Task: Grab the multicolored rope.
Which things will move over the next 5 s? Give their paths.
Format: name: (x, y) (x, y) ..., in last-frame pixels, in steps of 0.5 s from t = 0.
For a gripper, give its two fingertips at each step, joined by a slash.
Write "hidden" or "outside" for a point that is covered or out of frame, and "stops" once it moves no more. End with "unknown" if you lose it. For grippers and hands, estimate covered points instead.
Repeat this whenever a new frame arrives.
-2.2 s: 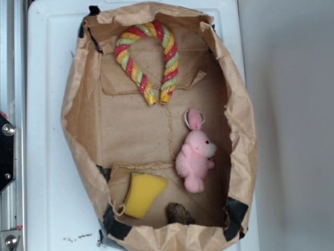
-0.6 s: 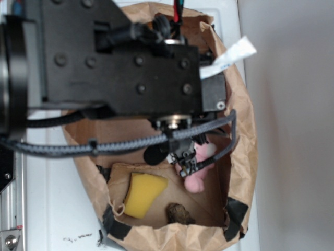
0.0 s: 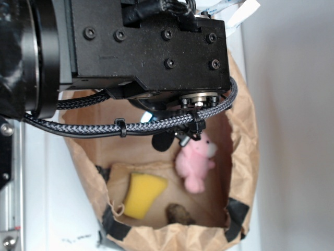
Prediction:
multicolored twisted rope: hidden hidden hidden hidden (148, 60) (149, 60) (152, 61) (158, 64) (161, 65) (158, 66) (155, 66)
black robot gripper: (149, 112)/(183, 84) (148, 111)/(183, 84) (143, 96)/(182, 80) (138, 81)/(181, 76) (133, 66)/(180, 72) (144, 66)/(189, 74) (155, 65)/(197, 75) (165, 68)/(198, 76) (171, 71)/(195, 76) (170, 71)/(190, 75) (169, 71)/(186, 75)

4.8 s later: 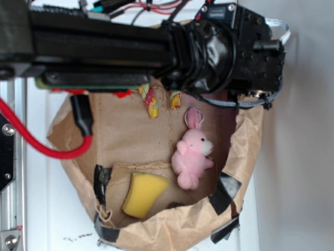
multicolored twisted rope: (156, 66) (155, 65) (155, 64) (150, 59) (146, 57) (147, 58) (146, 62) (129, 70) (99, 81) (129, 62) (136, 67)
black robot gripper: (169, 71)/(187, 75) (167, 70)/(185, 74) (165, 68)/(183, 71) (148, 62)/(166, 66) (143, 61)/(161, 64) (144, 62)/(161, 65) (141, 65)/(159, 71) (123, 74)/(139, 83) (94, 86)/(108, 99) (124, 64)/(140, 78) (128, 72)/(145, 87)

